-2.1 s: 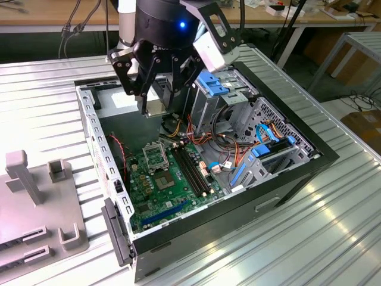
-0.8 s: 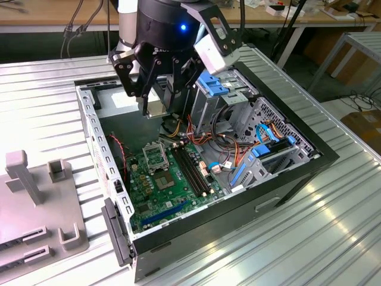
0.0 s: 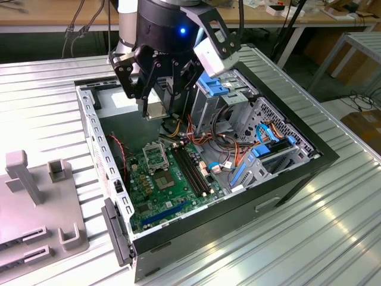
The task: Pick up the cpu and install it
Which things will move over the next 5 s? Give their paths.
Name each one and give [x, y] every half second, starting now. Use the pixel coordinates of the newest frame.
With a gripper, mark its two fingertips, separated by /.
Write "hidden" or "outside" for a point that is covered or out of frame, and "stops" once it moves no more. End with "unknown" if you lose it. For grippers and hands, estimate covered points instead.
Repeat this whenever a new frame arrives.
gripper: [165, 109]/[144, 113] [165, 110]/[144, 113] [165, 110]/[144, 114] [165, 111]/[144, 114] [165, 111]/[144, 115] [166, 112]/[145, 115] [168, 112]/[147, 115] [168, 112]/[147, 115] [168, 113]/[147, 117] stops

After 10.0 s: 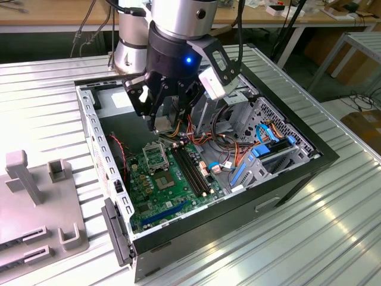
square silver CPU chip: [163, 125] [163, 125] [163, 126] [164, 127] [165, 129] [169, 133] [170, 137] [169, 140] [168, 145] stops
gripper: [170, 123]/[151, 127] [171, 124]/[151, 128] [171, 124]/[151, 128] [171, 125]/[152, 129] [172, 129]/[153, 133] [178, 132]/[160, 137] [177, 135]/[160, 140] [176, 139]/[159, 143] [175, 143]/[159, 148] stops

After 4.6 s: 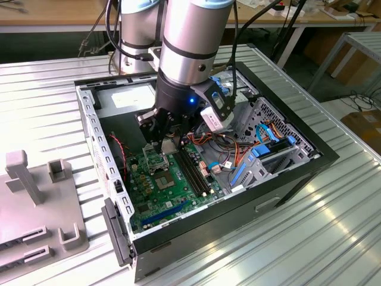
square silver CPU chip: [168, 147] [168, 147] [168, 148] [167, 150] [167, 153] [167, 157] [167, 162] [167, 166] [167, 168] stops
gripper: [175, 146]/[158, 150] [175, 146]/[158, 150] [175, 146]/[158, 150] [175, 146]/[158, 151] [175, 152]/[159, 157] [175, 155]/[159, 160] [175, 160]/[159, 165] [174, 164]/[158, 169] [174, 167]/[158, 172] stops

